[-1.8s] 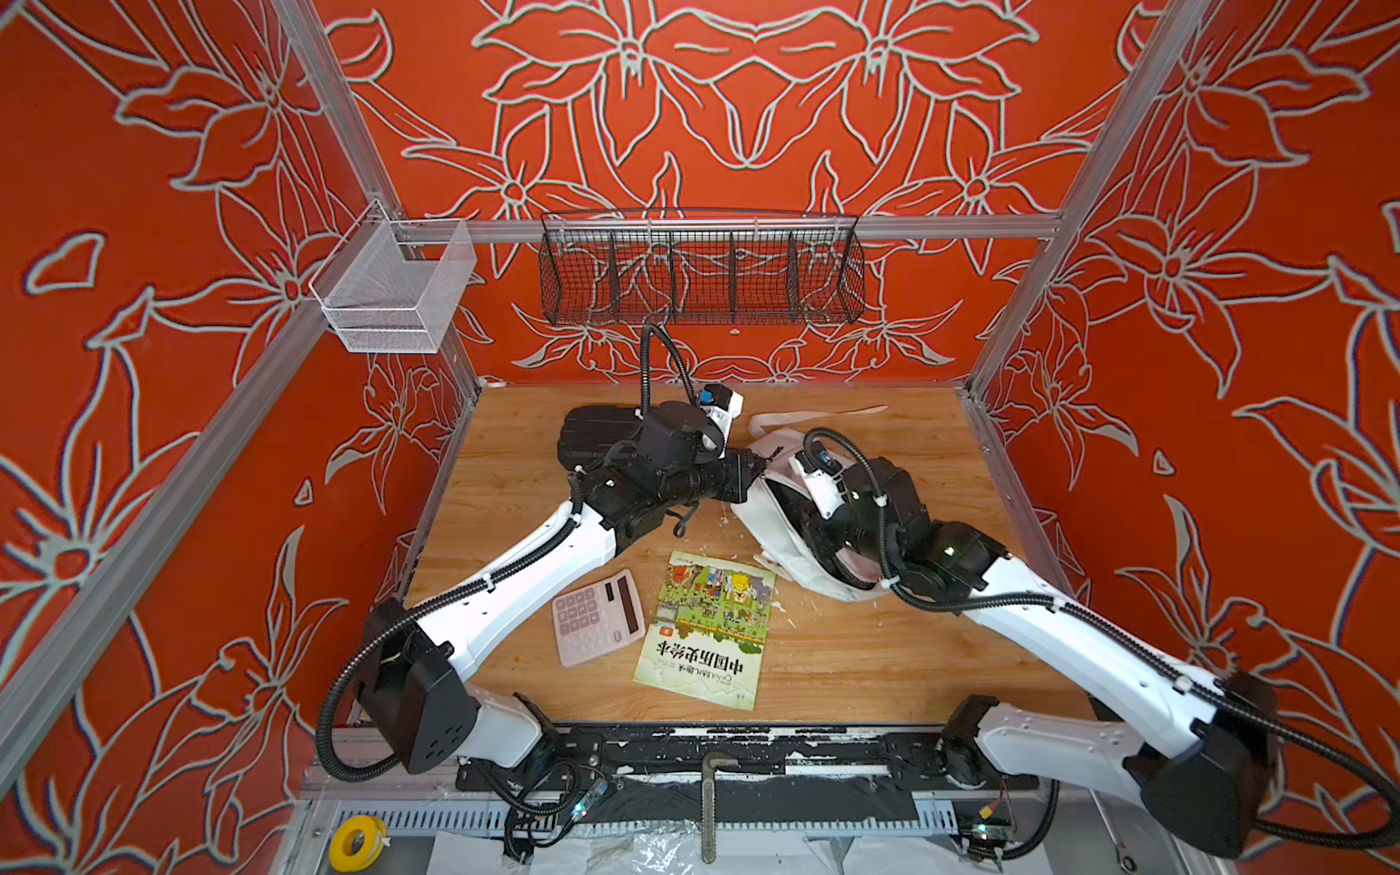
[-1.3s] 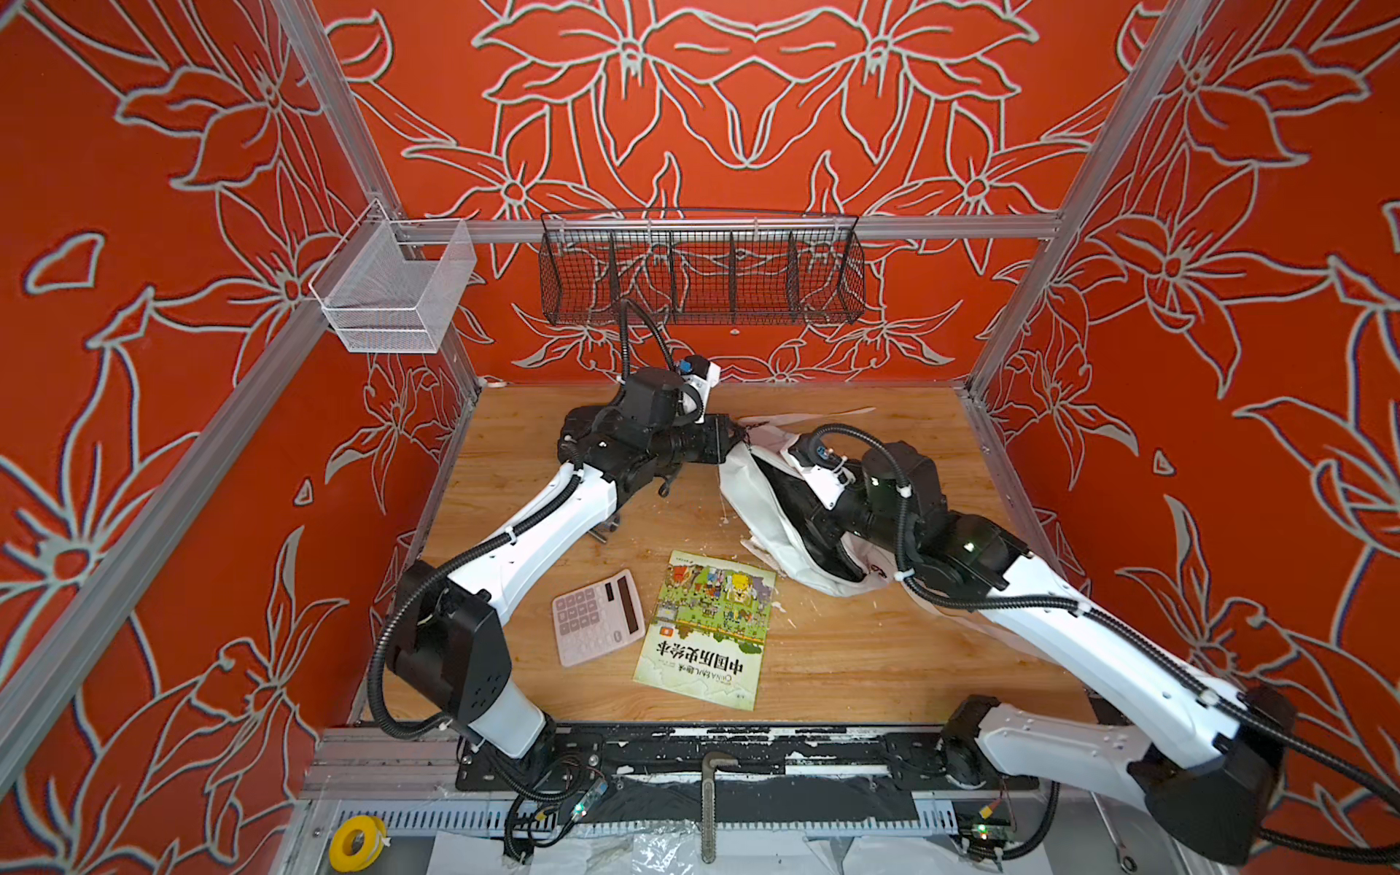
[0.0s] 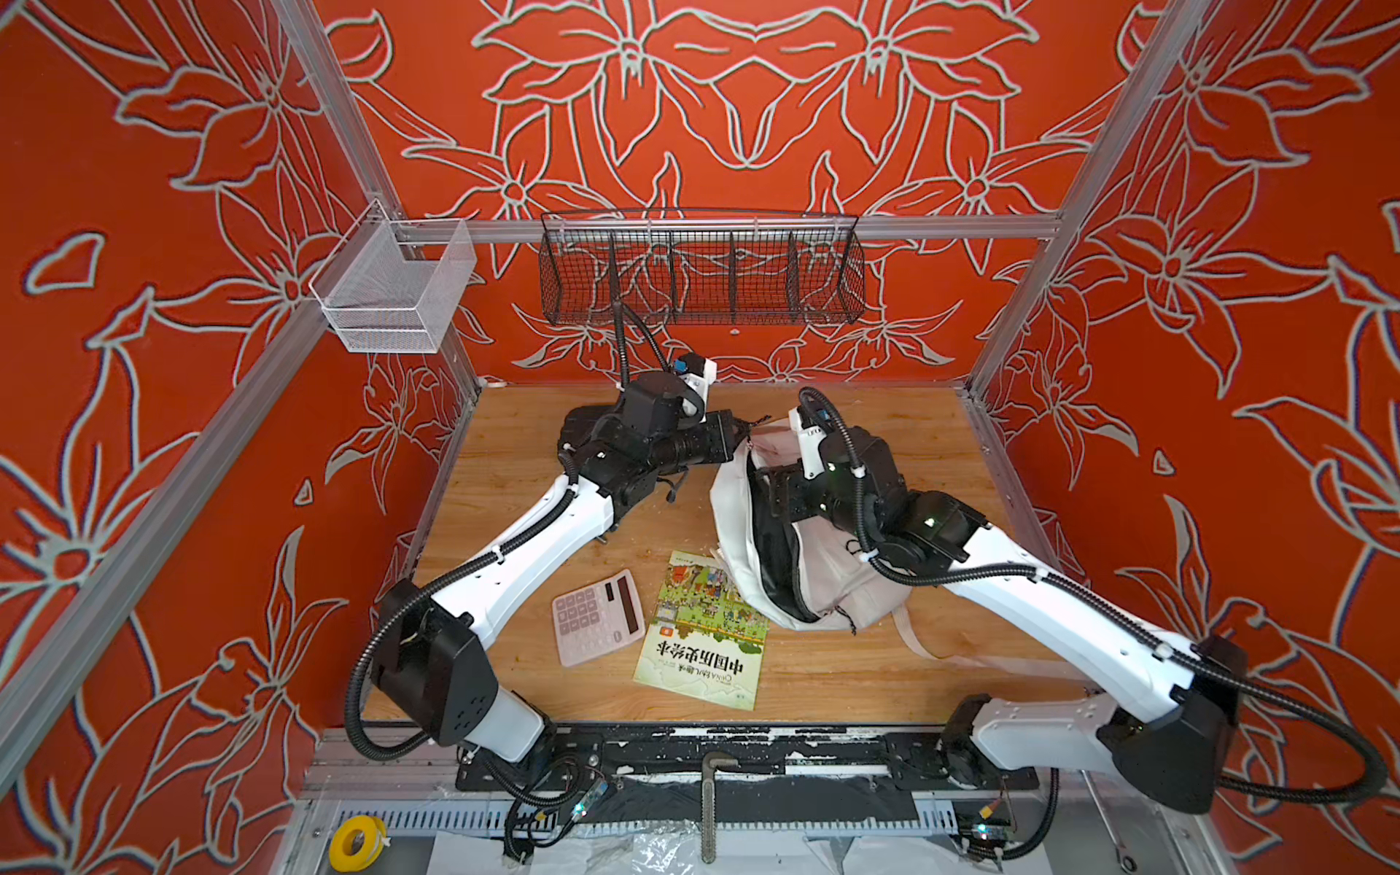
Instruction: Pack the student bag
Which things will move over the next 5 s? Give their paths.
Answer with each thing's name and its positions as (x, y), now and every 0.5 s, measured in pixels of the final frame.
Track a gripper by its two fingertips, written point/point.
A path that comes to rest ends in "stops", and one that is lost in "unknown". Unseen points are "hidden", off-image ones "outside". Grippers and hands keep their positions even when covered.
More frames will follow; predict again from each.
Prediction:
pale pink backpack: (805, 532) (801, 527) (798, 525) (798, 520) (803, 529) (812, 544) (822, 549) (830, 548) stops
left gripper: (748, 427)/(748, 435) (748, 424)/(748, 433) (748, 431)/(748, 440) (748, 431)/(748, 440) (748, 435)/(748, 443) (753, 443)/(753, 450) (763, 450)/(763, 457) (761, 464)/(761, 471) (754, 484)/(754, 490) stops
right gripper: (768, 488)/(770, 501) (755, 486)/(757, 499) (739, 501)/(744, 512) (741, 515)/(745, 526) (760, 523)/(766, 533) (782, 528)/(789, 536) (791, 534)/(798, 543) (793, 554)/(799, 563) (771, 569)/(777, 581) (740, 556)/(750, 575) (724, 556)/(743, 585)

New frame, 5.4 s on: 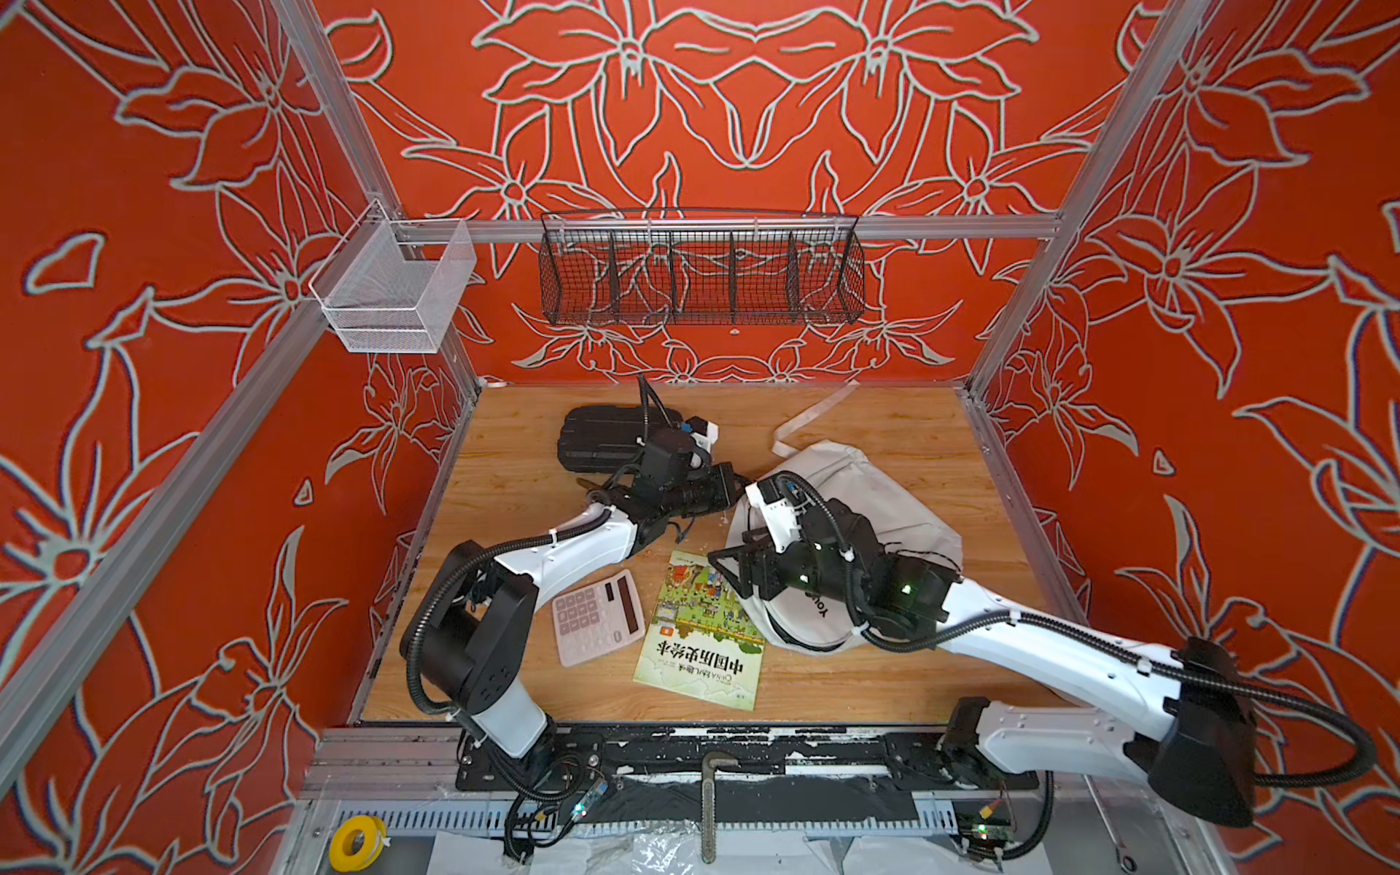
left gripper: (750, 479)/(750, 486) (751, 478)/(751, 485) (748, 479)/(748, 486) (744, 480)/(744, 486) (741, 481)/(741, 487) (746, 481)/(746, 488) (749, 488)/(749, 495) (750, 516)/(750, 523) (745, 528)/(745, 535) (743, 528)/(743, 535) (733, 536)/(732, 542)
right gripper: (711, 556)/(737, 593) (719, 578)/(738, 610) (731, 574)/(742, 602) (738, 570)/(746, 594) (749, 568)/(756, 588) (761, 568)/(768, 585) (770, 593)/(779, 607) (770, 577)/(776, 595) (753, 564)/(759, 577) (754, 558)/(762, 572) (751, 545)/(761, 561)

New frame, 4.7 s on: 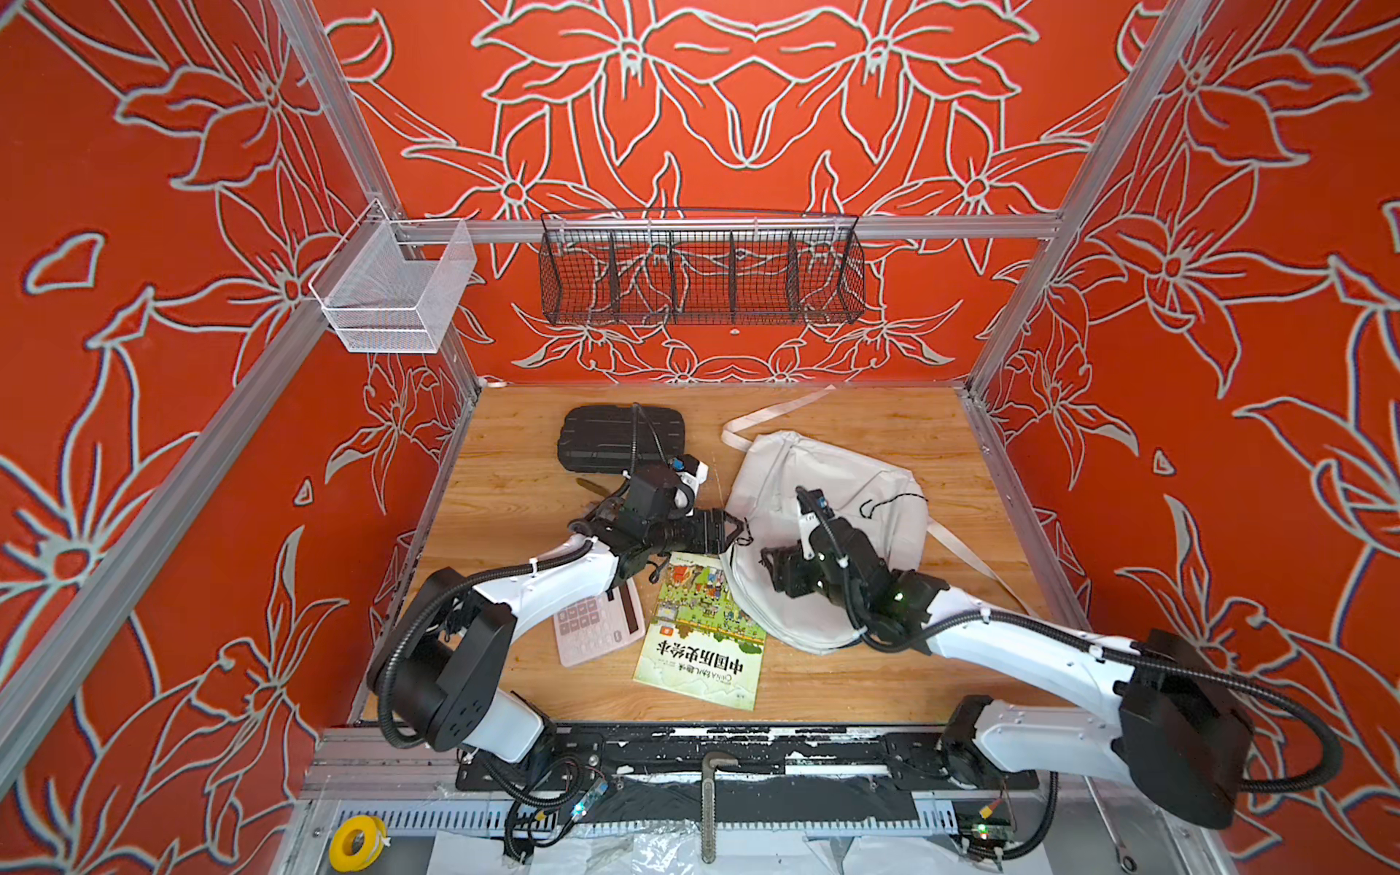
left gripper: (744, 525)/(744, 532) (724, 545)/(722, 551) (726, 552)/(722, 557) (724, 555)/(720, 560) (726, 552)/(721, 556) (729, 549)/(725, 553) (722, 549)/(720, 553) (723, 543)/(720, 550) (733, 520)/(731, 526) stops
right gripper: (763, 556)/(772, 575) (739, 536)/(750, 549) (734, 549)/(743, 559) (731, 549)/(740, 558) (732, 547)/(741, 556) (736, 539)/(745, 548) (743, 526)/(751, 537) (761, 510)/(769, 521) (780, 515)/(789, 526) (742, 584)/(753, 597) (750, 584)/(761, 597)

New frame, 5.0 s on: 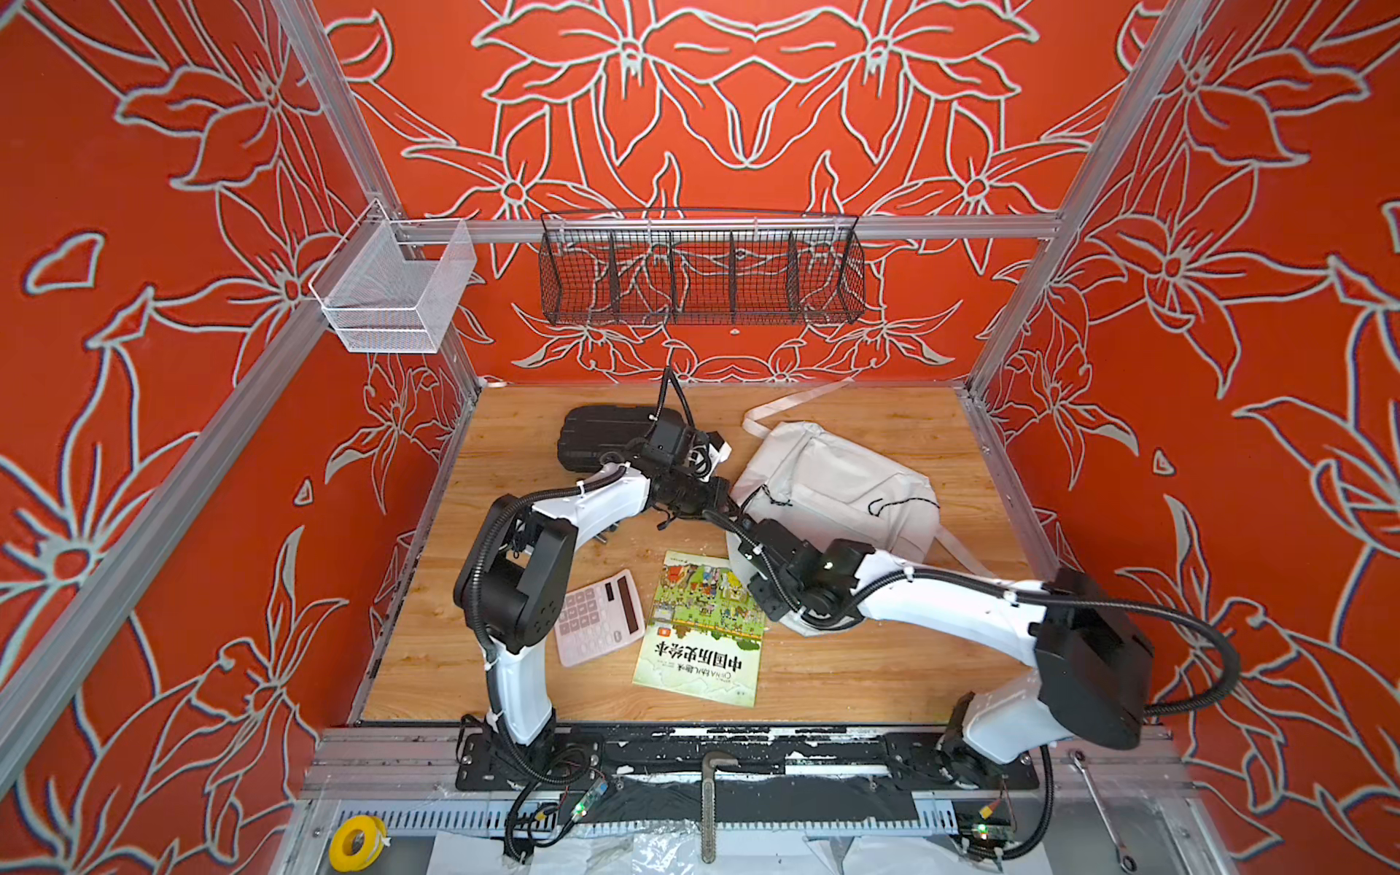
pale pink backpack: (829, 523) (829, 523) (829, 523) (829, 523) (829, 520) (831, 505) (841, 488) stops
left gripper: (737, 514)/(733, 521) (737, 514)/(733, 521) (737, 516)/(733, 523) (735, 516)/(731, 523) (733, 512)/(729, 519) (739, 512)/(735, 524) (771, 599)/(756, 615) (784, 645)/(770, 659) (777, 643)/(766, 654) (772, 641)/(761, 652) (746, 615)/(737, 637)
right gripper: (750, 584)/(761, 597) (748, 580)/(759, 593) (742, 573)/(752, 586) (739, 547)/(748, 560) (747, 542)/(756, 552) (803, 511)/(811, 520) (830, 471)/(837, 480) (834, 470)/(841, 479) stops

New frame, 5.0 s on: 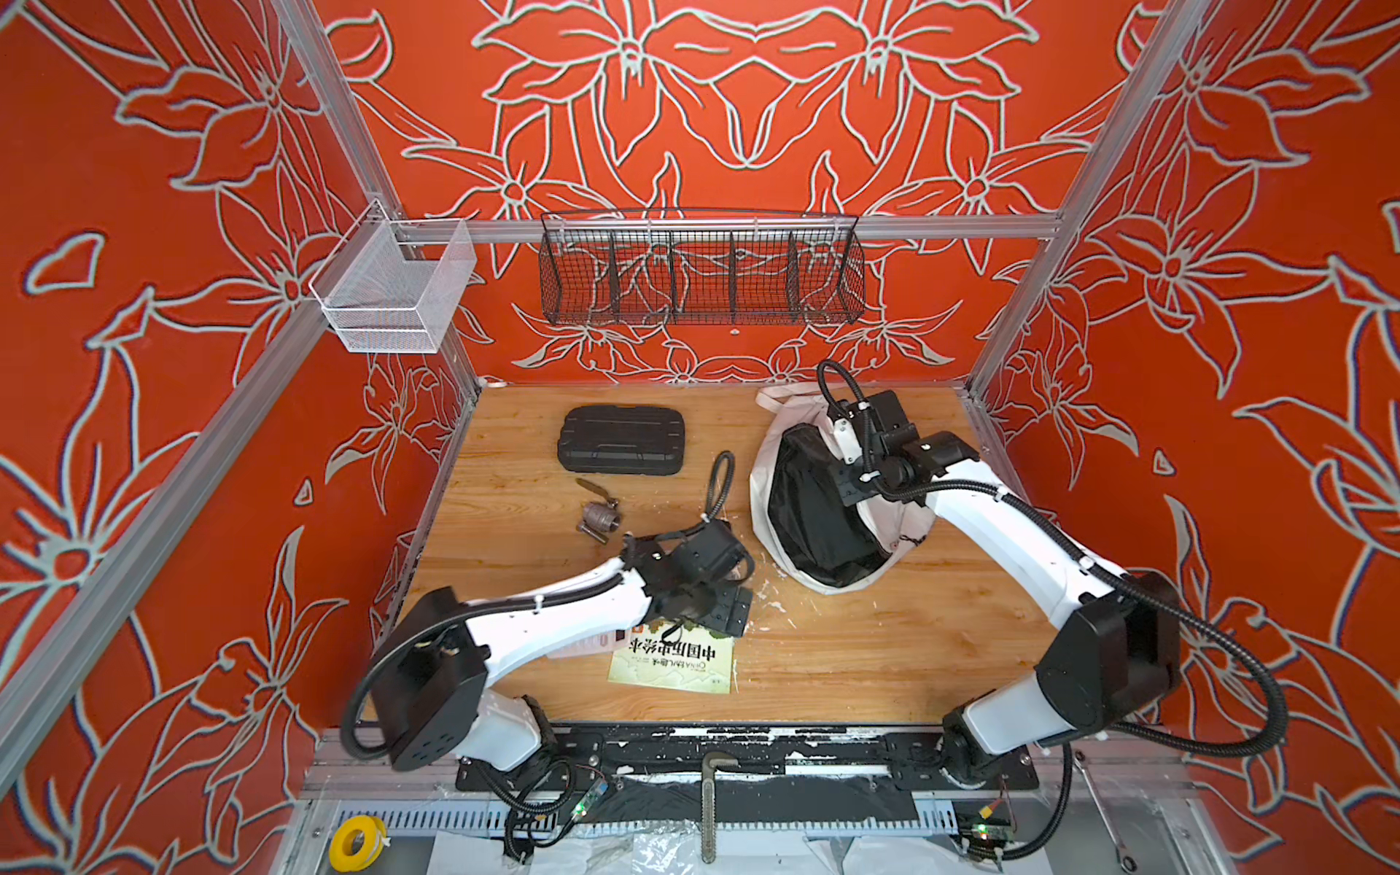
green picture book: (680, 621) (680, 621) (681, 621) (693, 601) (709, 575) (713, 573) (721, 565) (724, 558) (728, 552) (732, 546) (734, 541)
left gripper: (746, 615)/(737, 637) (704, 629)/(688, 653) (697, 649)/(637, 697) (731, 627)/(665, 670) (749, 601)/(688, 637) (711, 609)/(661, 645) (729, 591)/(692, 619) (733, 575)/(713, 595) (727, 572)/(711, 589) (721, 569)/(710, 583) (717, 559)/(713, 569)
right gripper: (840, 479)/(847, 488) (833, 477)/(840, 486) (833, 477)/(840, 486) (837, 478)/(843, 486) (842, 479)/(849, 488) (841, 481)/(847, 490) (833, 494)/(839, 503) (822, 518)/(829, 527) (825, 510)/(832, 519) (828, 502)/(834, 510) (839, 483)/(846, 492)

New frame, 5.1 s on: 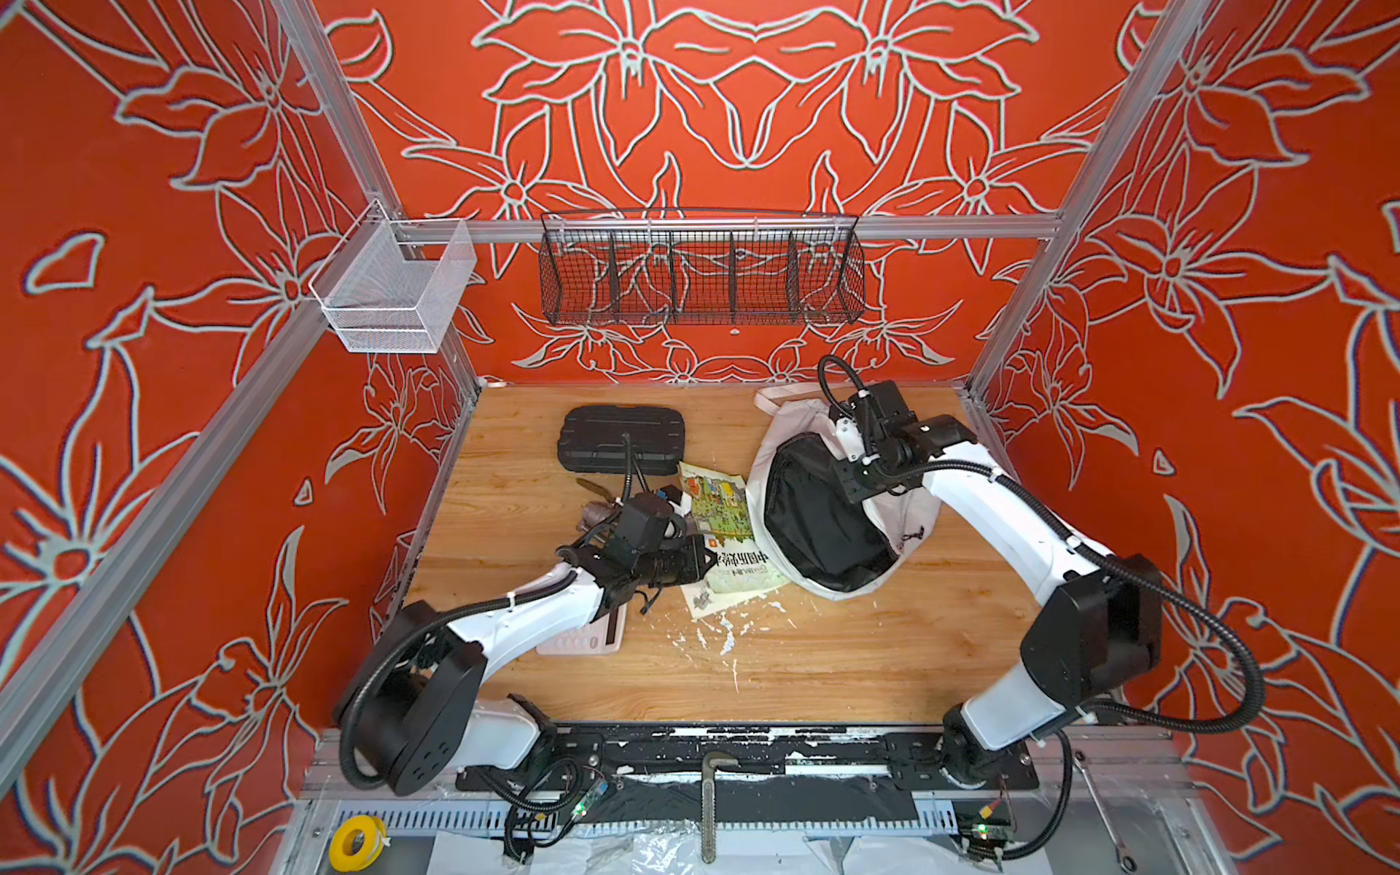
green picture book: (733, 540) (682, 573) (739, 564) (787, 577) (788, 581) (784, 583) (782, 587) (786, 595) (789, 602) (794, 610) (796, 617)
left gripper: (717, 556)/(715, 564) (707, 547)/(704, 556) (761, 507)/(759, 514) (814, 542)/(810, 551) (800, 557)/(796, 566) (773, 564)/(769, 575) (760, 567)/(755, 578) (766, 563)/(762, 573) stops

